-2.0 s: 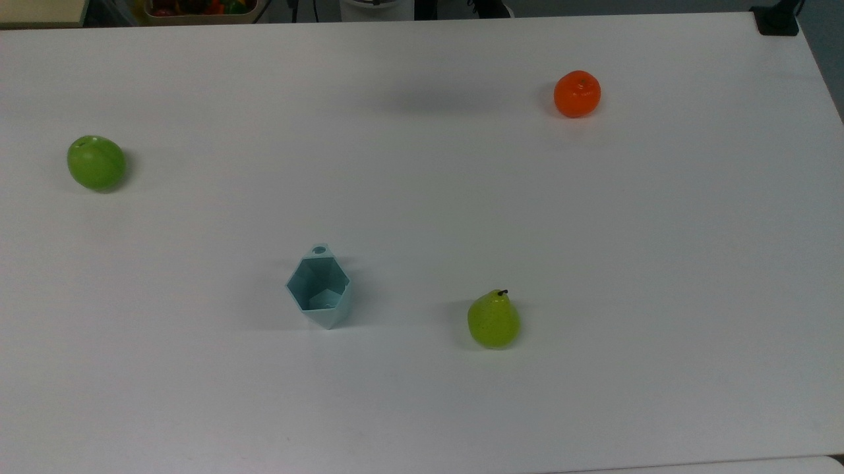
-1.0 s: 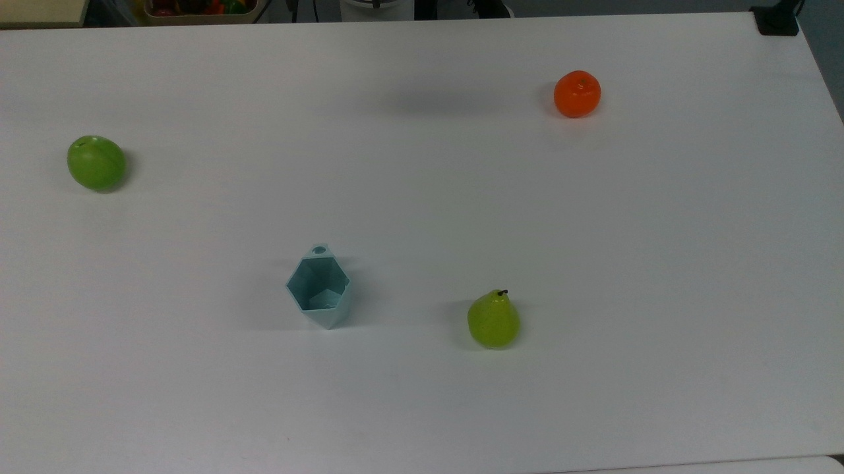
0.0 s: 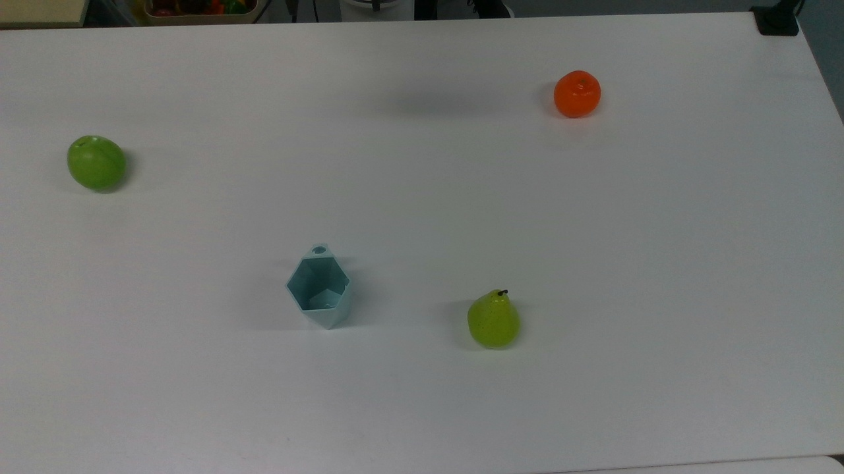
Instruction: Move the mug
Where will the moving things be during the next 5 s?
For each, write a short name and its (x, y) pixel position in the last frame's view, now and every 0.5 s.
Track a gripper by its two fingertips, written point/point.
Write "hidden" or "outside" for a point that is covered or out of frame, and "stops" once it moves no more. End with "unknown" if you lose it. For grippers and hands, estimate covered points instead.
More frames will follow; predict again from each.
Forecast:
gripper: (297, 12)/(371, 8) (295, 30)/(370, 27) (296, 81)/(361, 82) (300, 130)/(351, 132) (298, 178)/(348, 181) (292, 213)/(339, 217) (293, 234)/(337, 238) (293, 248)/(336, 251) (294, 249)/(337, 253) (297, 259)/(340, 262) (302, 269)/(338, 271)

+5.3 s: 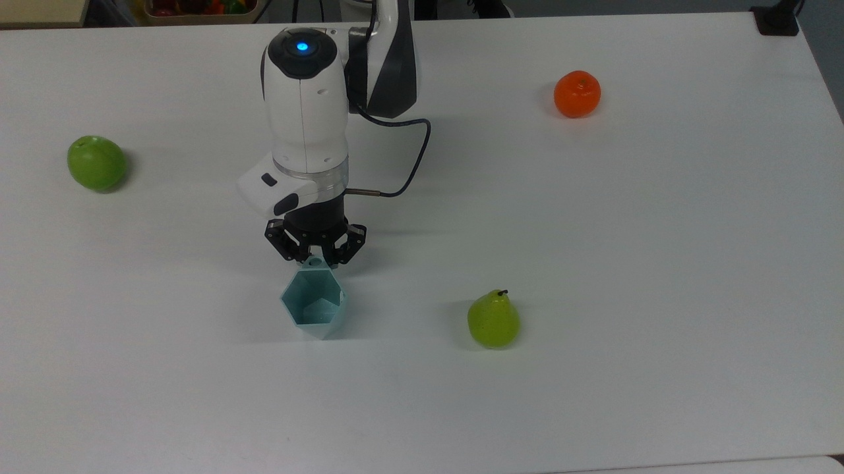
teal hexagonal mug: (314, 300) (311, 300) (299, 276) (287, 197) (298, 114) (322, 97) (340, 123) (348, 141) stops
gripper: (312, 275)/(327, 276) (311, 275)/(327, 276) (300, 264)/(317, 265) (290, 172)/(308, 175) (297, 78)/(315, 79) (315, 69)/(331, 69) (331, 103)/(345, 103) (340, 124)/(354, 124) (340, 124)/(355, 124) (332, 124)/(365, 123) (325, 97)/(380, 94)

